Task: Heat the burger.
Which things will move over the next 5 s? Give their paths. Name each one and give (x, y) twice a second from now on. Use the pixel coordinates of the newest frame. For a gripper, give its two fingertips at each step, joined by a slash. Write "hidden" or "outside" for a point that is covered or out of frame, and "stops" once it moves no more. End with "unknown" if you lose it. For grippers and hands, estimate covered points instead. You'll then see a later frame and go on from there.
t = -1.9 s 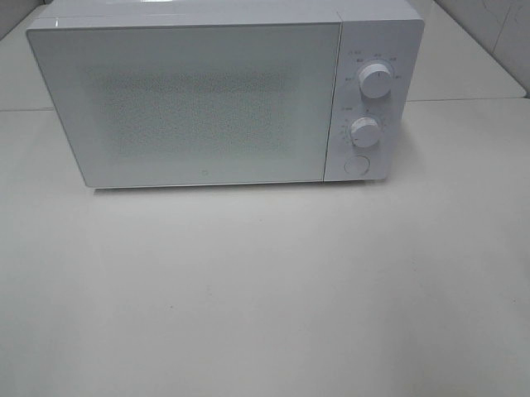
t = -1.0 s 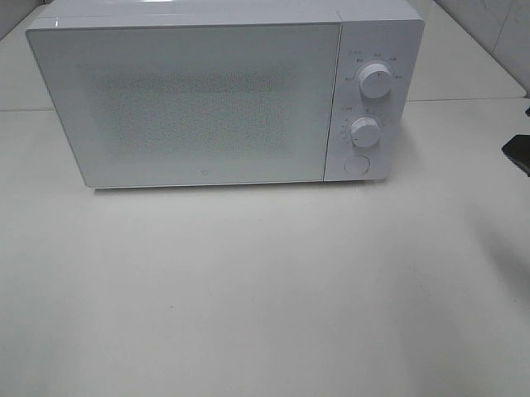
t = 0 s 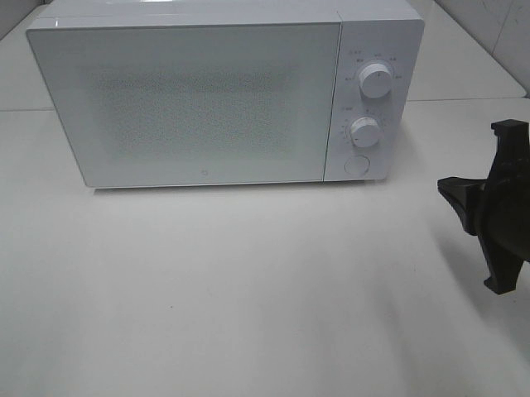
white microwave door: (195, 108) (195, 108) (195, 108) (195, 108) (195, 108) (195, 108) (195, 108) (195, 108) (179, 126) (139, 171) (127, 178)
right gripper: (438, 181)/(439, 187) (402, 186)/(402, 192) (377, 174)/(377, 180) (358, 169)/(359, 174) (355, 167)/(355, 173) (358, 166)/(358, 172) (355, 163)/(355, 169) (349, 161)/(349, 167) (347, 161)/(347, 167) (348, 161)/(348, 167) (351, 166)/(352, 172)

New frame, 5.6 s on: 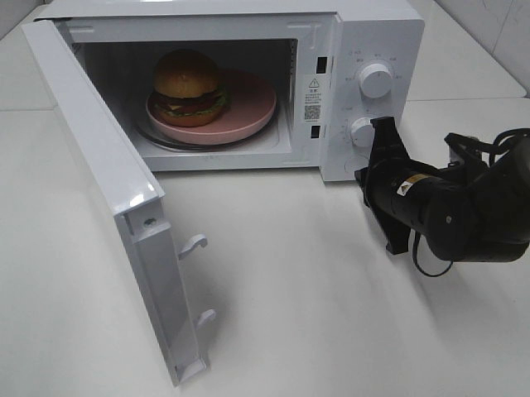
right gripper: (355, 171)/(356, 177) (356, 185)/(357, 192) (356, 200)/(357, 207) (356, 211)/(358, 218) (361, 210)/(364, 217) (368, 183)/(366, 232) (367, 153)/(367, 232) (341, 125)/(338, 197) (298, 110)/(296, 173) (267, 108)/(265, 169) (248, 106)/(247, 164)

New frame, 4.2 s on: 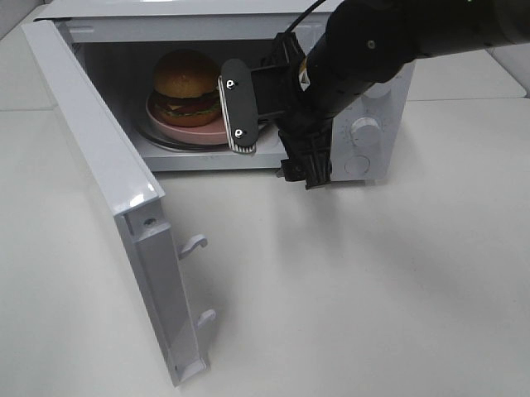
pink plate: (212, 107) (212, 107) (212, 107) (212, 107) (219, 106) (223, 107) (223, 116) (223, 124) (224, 134) (228, 132) (253, 151)
burger: (189, 88) (189, 88) (189, 88) (189, 88) (195, 86) (208, 83) (207, 93) (200, 102) (195, 115) (200, 115) (225, 131)
right gripper: (277, 110)/(277, 173) (259, 107)/(258, 167) (241, 105)/(239, 161) (225, 105)/(223, 162) (226, 117)/(225, 150) (228, 127)/(227, 142) (231, 134)/(230, 147) (240, 136)/(240, 149) (253, 144)/(255, 157) (261, 144)/(263, 157) (274, 170)/(277, 182)

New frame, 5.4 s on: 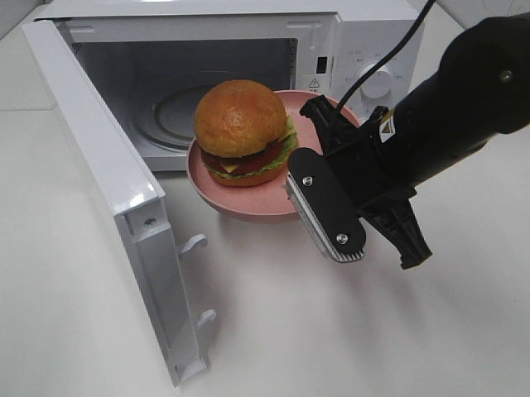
pink plate: (275, 156) (306, 170) (337, 179) (370, 177) (427, 178) (487, 195) hidden hidden hidden hidden hidden
burger: (243, 133) (275, 143) (307, 148) (340, 139) (396, 134) (459, 148) hidden hidden hidden hidden hidden
right gripper: (287, 185)/(290, 197) (333, 217)/(339, 230) (376, 241)/(384, 256) (408, 245)/(416, 263) (452, 245)/(458, 265) outside outside outside outside outside (518, 269)/(509, 280)

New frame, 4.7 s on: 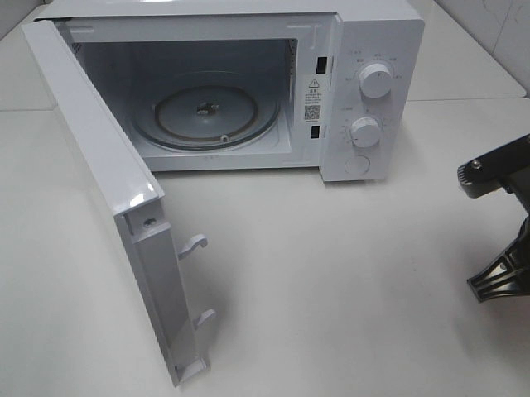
pink plate: hidden hidden (528, 302) (528, 295) (528, 289) hidden hidden (528, 281) stops
right gripper: outside (518, 269)/(509, 280) (507, 277)/(498, 286) (508, 278)/(496, 288) (523, 276)/(484, 317) (528, 290)/(492, 354) (528, 291)/(500, 342) (528, 283)/(497, 292) outside outside outside

